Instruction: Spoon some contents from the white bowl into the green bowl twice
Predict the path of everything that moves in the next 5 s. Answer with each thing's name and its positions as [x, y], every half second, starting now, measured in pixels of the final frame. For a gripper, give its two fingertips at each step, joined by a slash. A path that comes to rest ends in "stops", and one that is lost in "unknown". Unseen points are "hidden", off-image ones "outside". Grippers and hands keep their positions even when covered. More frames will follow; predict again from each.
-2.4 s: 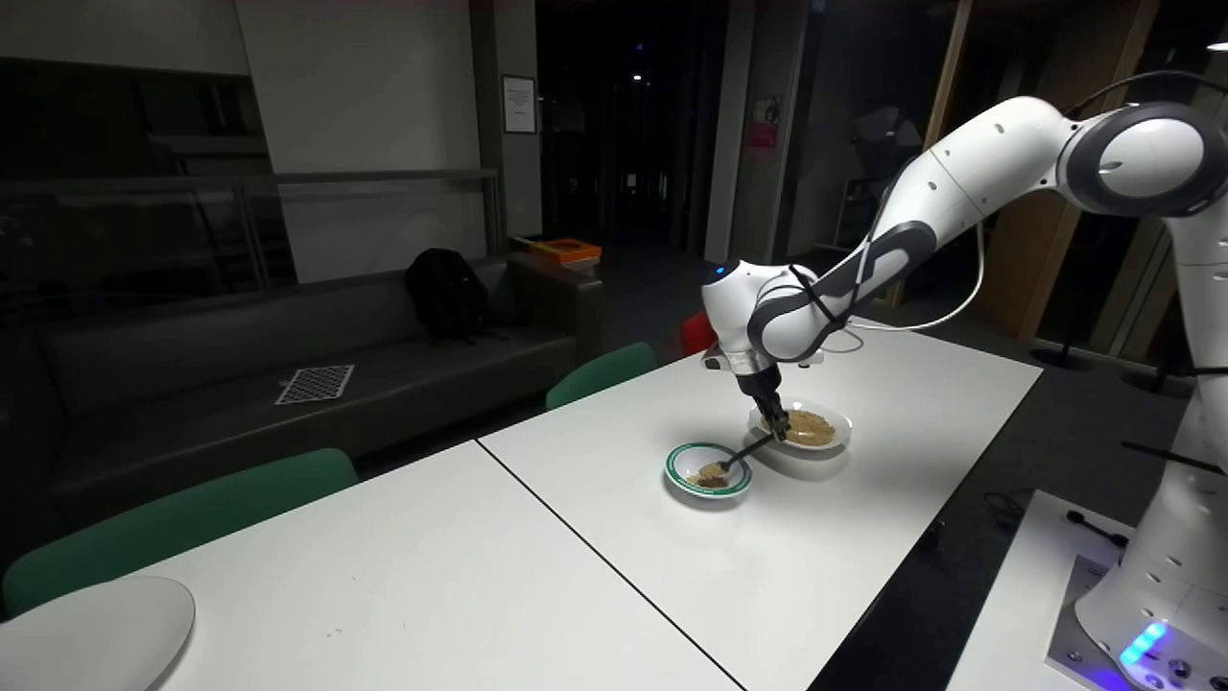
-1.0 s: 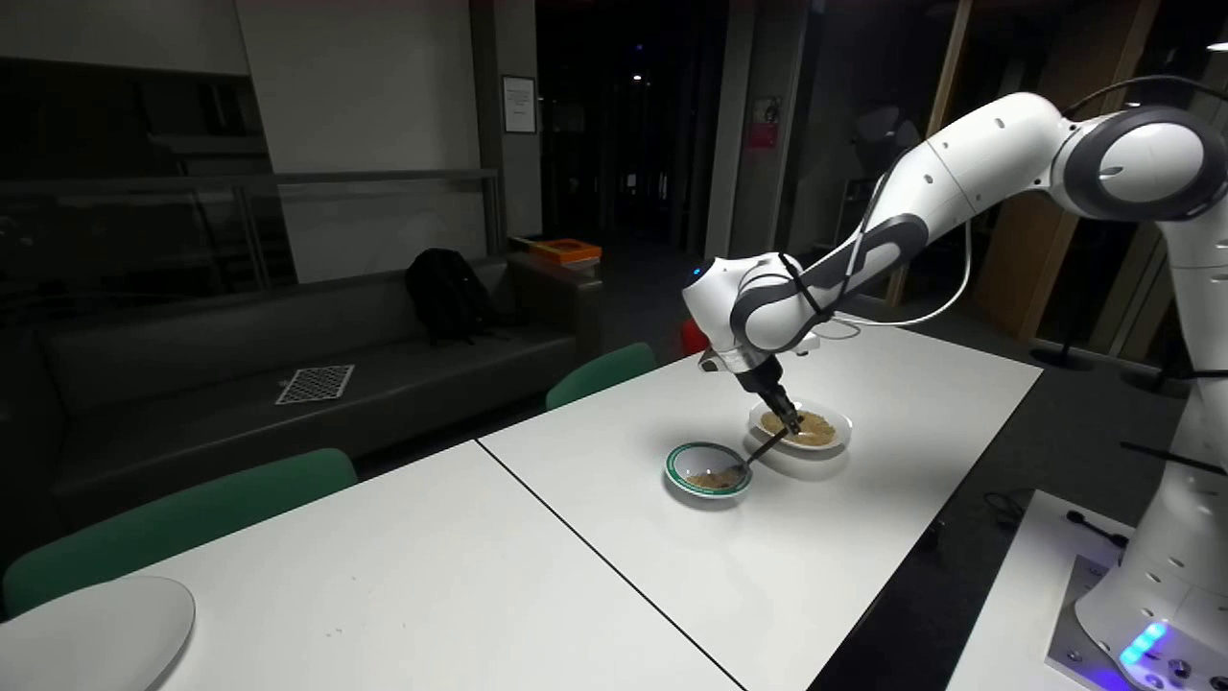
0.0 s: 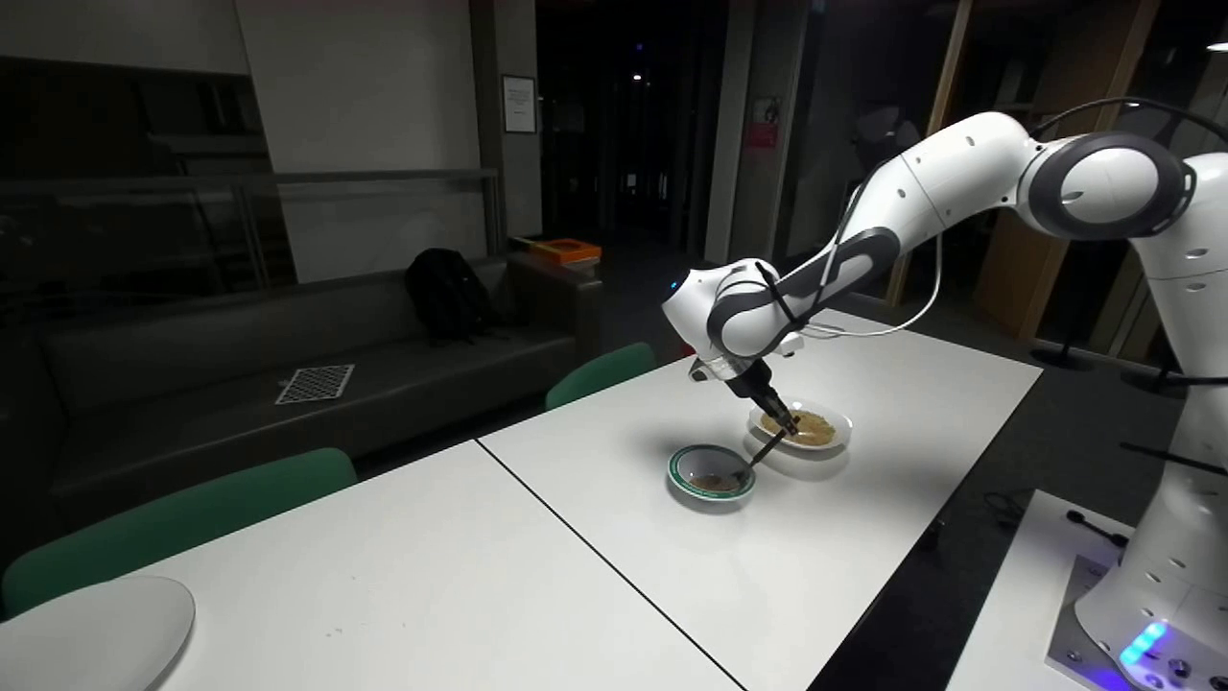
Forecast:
black-handled spoon: [760, 455] [754, 451] [751, 444] [752, 444] [755, 441] [747, 422] [742, 402] [749, 391] [773, 389] [809, 396] [833, 403]
gripper: [791, 430]/[794, 432] [784, 423]/[787, 426] [780, 413]/[783, 416] [786, 407]/[789, 410] [785, 406]/[788, 409] [782, 394]/[784, 397] [776, 381]/[777, 384] [782, 377]/[783, 380] [809, 382]/[810, 385] [849, 395]/[850, 398] [879, 406]/[879, 409]

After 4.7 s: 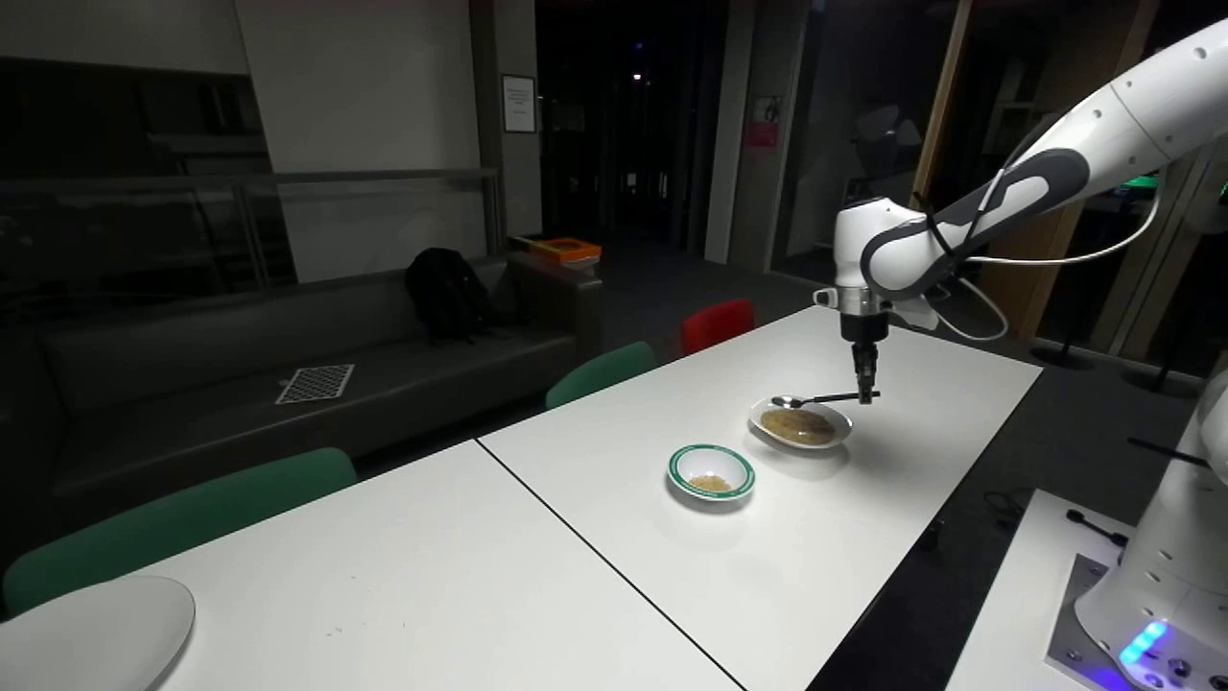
black-handled spoon: [823, 399] [837, 405] [839, 405] [843, 406] [851, 415] [860, 425] [859, 432] [853, 433] stops
gripper: [864, 400]/[864, 403] [879, 406]/[879, 409] [879, 407]/[879, 409] [882, 407]/[882, 409] [895, 414]/[894, 416] [905, 424]/[904, 426] [901, 429]/[899, 431] [889, 427]/[887, 429] stops

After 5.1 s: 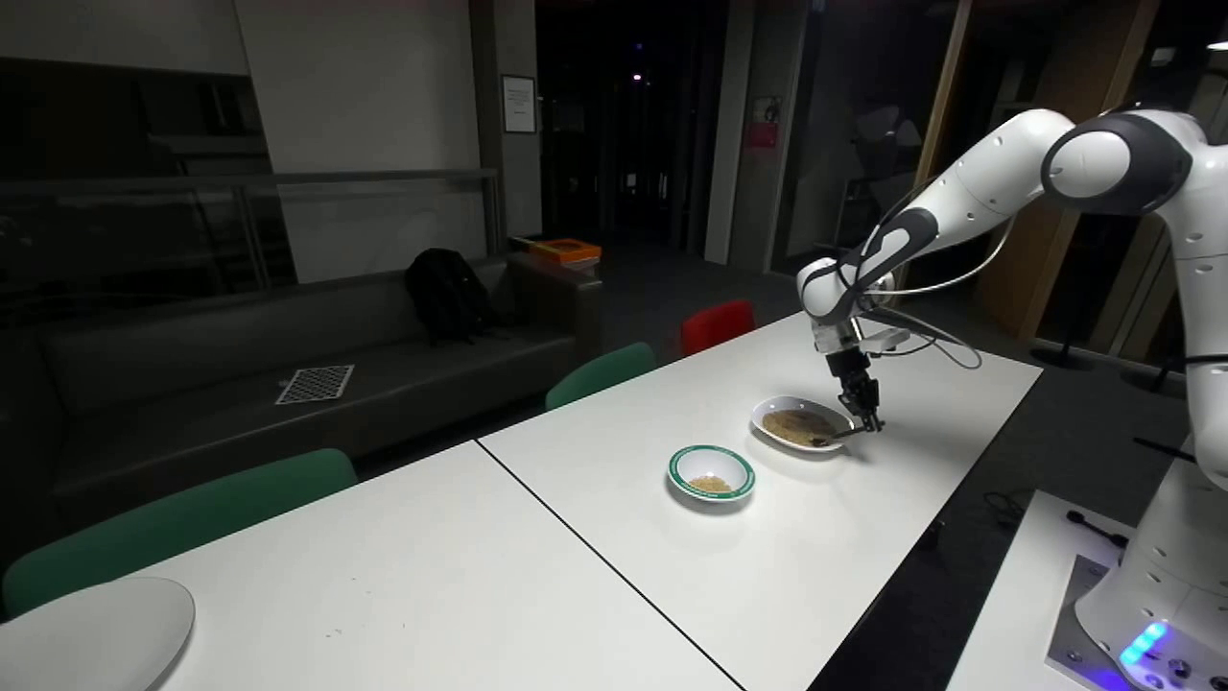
black-handled spoon: [844, 434] [838, 434] [834, 433] [833, 423] [833, 407] [835, 397] [839, 393] [843, 389] stops
gripper: [877, 431]/[874, 433] [864, 432]/[862, 434] [860, 433]/[858, 435] [859, 425]/[857, 427] [865, 412]/[863, 414] [873, 401]/[872, 403] [879, 399]/[878, 401] [881, 397]/[880, 399] stops

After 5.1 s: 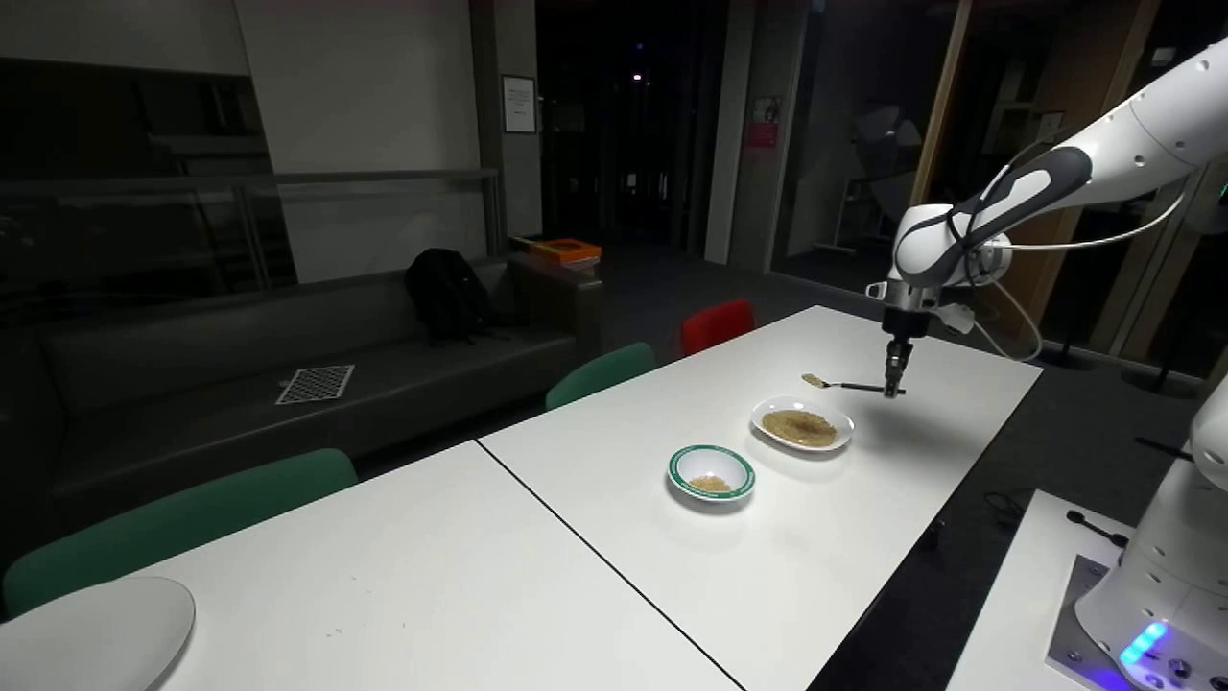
black-handled spoon: [852, 386] [852, 395] [852, 402] [851, 399] [848, 398] [838, 403] [822, 414] [802, 425] [783, 432] [771, 439] [764, 442]
gripper: [890, 396]/[889, 397] [891, 403]/[890, 405] [891, 411]/[891, 413] [890, 407]/[889, 408] [888, 406]/[887, 408] [877, 410]/[877, 412] [861, 419]/[862, 421] [842, 425]/[843, 428] [823, 432]/[824, 435] [810, 437]/[811, 440] [804, 439]/[805, 442]

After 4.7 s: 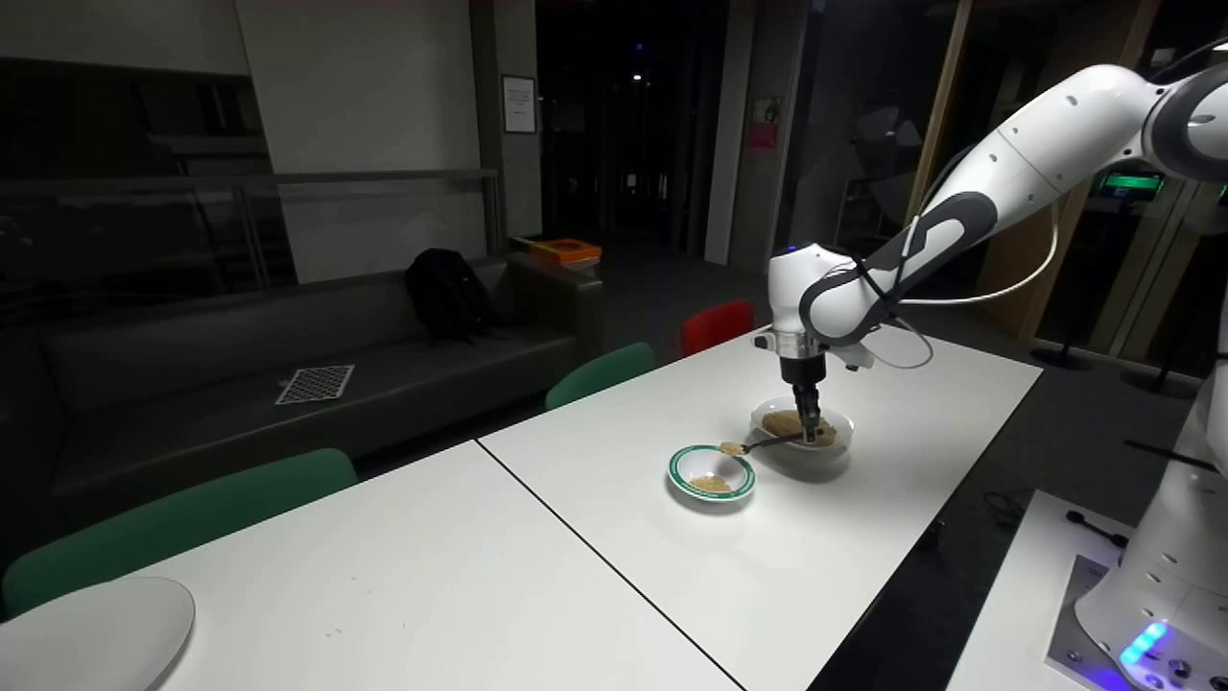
black-handled spoon: [767, 441] [762, 442] [756, 443] [752, 454] [748, 462] [748, 459] [750, 451] [761, 445] stops
gripper: [808, 438]/[809, 441] [802, 438]/[803, 441] [795, 436]/[795, 439] [788, 451]/[789, 454] [789, 457]/[789, 460] [787, 451]/[787, 454] [791, 439]/[791, 443] [800, 431]/[801, 434] stops

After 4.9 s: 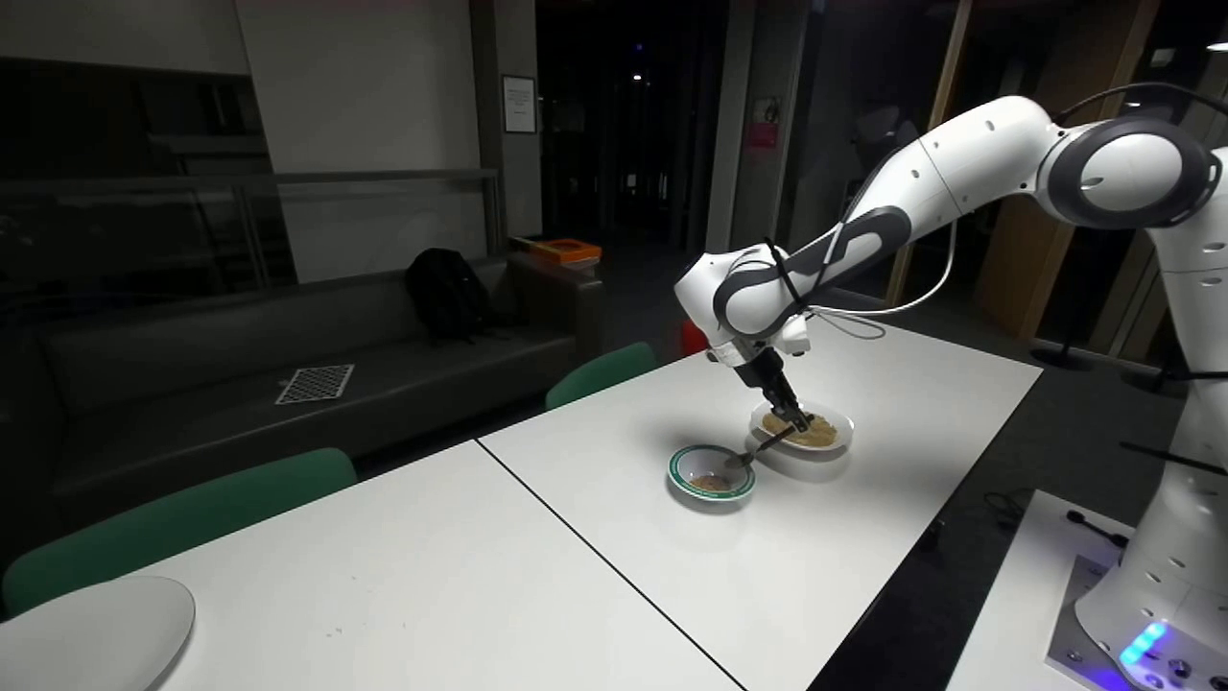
black-handled spoon: [766, 445] [763, 440] [760, 434] [759, 435] [757, 436] [754, 437] [751, 437] [755, 416] [763, 388] [770, 359] [794, 355]
gripper: [804, 426]/[805, 430] [800, 422]/[800, 425] [795, 418]/[796, 421] [794, 417]/[794, 420] [791, 416]/[791, 420] [787, 414]/[787, 418] [786, 417]/[786, 421] [781, 413]/[781, 417] [783, 381]/[782, 384] [803, 348]/[802, 350] [832, 348]/[831, 350]

